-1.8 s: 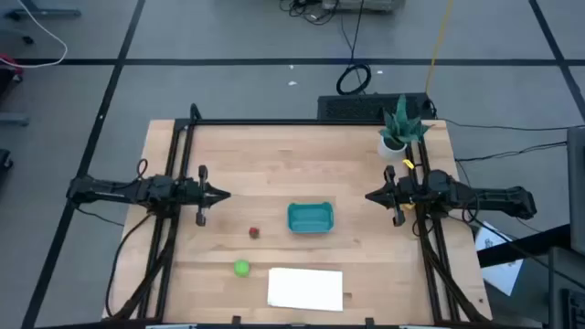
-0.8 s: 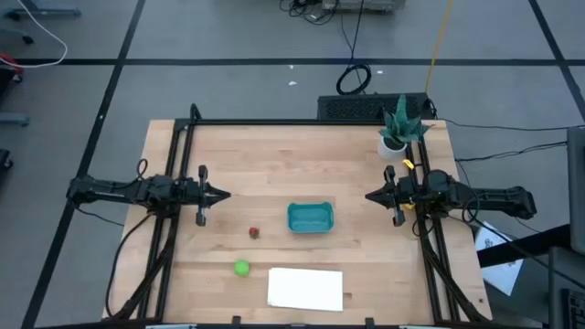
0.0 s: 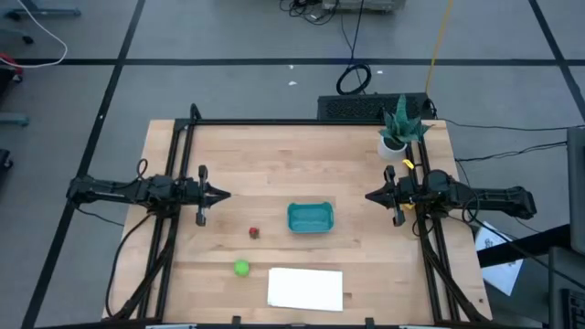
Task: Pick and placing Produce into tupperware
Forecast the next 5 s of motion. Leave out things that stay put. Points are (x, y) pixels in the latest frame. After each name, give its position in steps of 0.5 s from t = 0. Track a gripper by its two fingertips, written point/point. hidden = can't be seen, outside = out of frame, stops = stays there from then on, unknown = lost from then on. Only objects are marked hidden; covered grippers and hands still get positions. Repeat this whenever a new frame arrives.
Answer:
robot's left gripper: (231, 195)/(231, 196) (231, 195)/(231, 196) (231, 195)/(231, 196) (231, 194)/(231, 195) (229, 191)/(229, 193) (230, 188)/(230, 190) (229, 184)/(229, 186) stops

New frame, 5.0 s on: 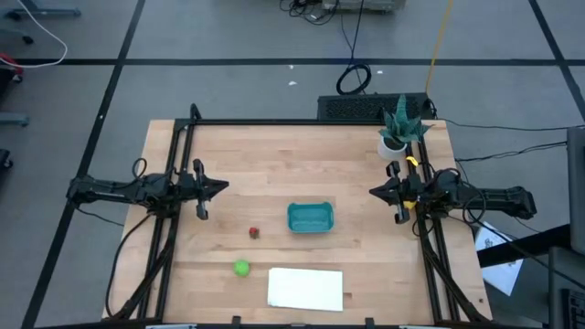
robot's right gripper: (368, 193)/(368, 193) (367, 191)/(367, 191) (367, 181)/(367, 177) (372, 174)/(374, 168) (373, 180)/(380, 169) (385, 193)/(395, 176) (400, 200)/(407, 181) (403, 205)/(408, 185) (408, 205)/(412, 186) stops

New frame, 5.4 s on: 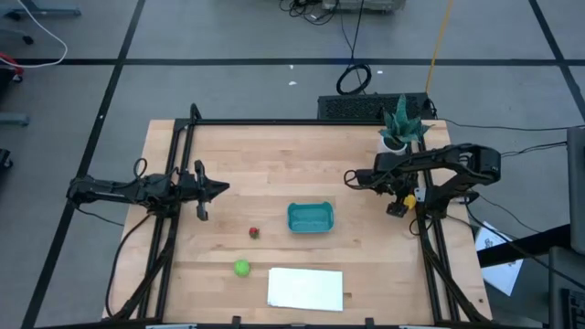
yellow lemon: (409, 200) (409, 200) (409, 201) (409, 202) (409, 204) (409, 205) (406, 203) (400, 201) (397, 200) (388, 198) (378, 195)
robot's right gripper: (409, 207)/(414, 188) (407, 210)/(415, 192) (408, 212)/(416, 194) (407, 213)/(413, 195) (406, 212)/(412, 195) (409, 210)/(413, 198) (408, 208)/(412, 198) (399, 205)/(403, 195) (399, 205)/(402, 194) (391, 203)/(394, 193) (369, 198)/(372, 187)

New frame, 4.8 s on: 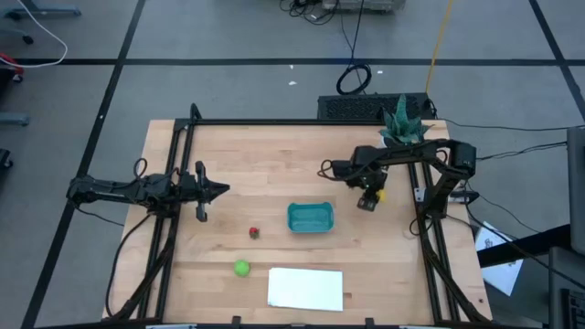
yellow lemon: (378, 195) hidden hidden (350, 173) (343, 176) (335, 178) (324, 181) (313, 184) (313, 186) (312, 189) (312, 194)
robot's right gripper: (378, 199)/(381, 188) (355, 195)/(357, 184) (359, 192)/(361, 181) (352, 186)/(354, 174) (351, 186)/(353, 174) (338, 188)/(340, 176) (322, 195)/(323, 183) (317, 197)/(316, 186) (317, 198)/(317, 186) (313, 201)/(312, 189) (315, 206)/(314, 194)

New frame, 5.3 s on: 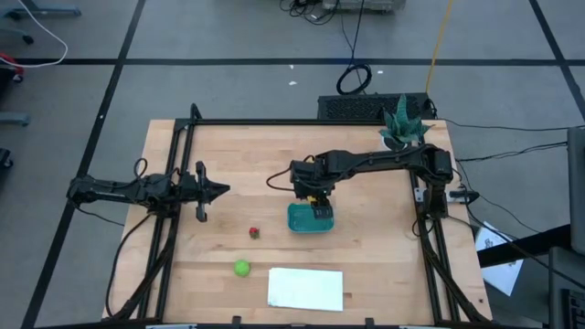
yellow lemon: (312, 196) (311, 206) (312, 210) (314, 213) (316, 215) stops
robot's right gripper: (315, 207)/(314, 196) (314, 215)/(311, 203) (315, 218)/(312, 207) (315, 220)/(313, 209) (317, 223)/(314, 212) (316, 224)/(313, 213) (315, 224)/(312, 212) (318, 223)/(315, 211) stops

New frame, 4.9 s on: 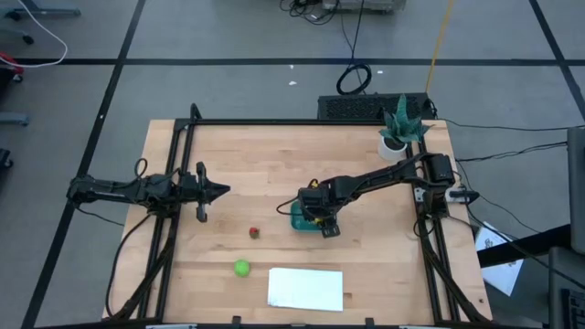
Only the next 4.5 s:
robot's right gripper: (320, 225)/(317, 212) (319, 225)/(316, 211) (318, 223)/(315, 209) (318, 219)/(315, 205) (317, 215)/(315, 208) (318, 213)/(318, 213) (322, 209)/(322, 209) (329, 194)/(329, 194) (340, 177)/(340, 177) (348, 164)/(348, 164)

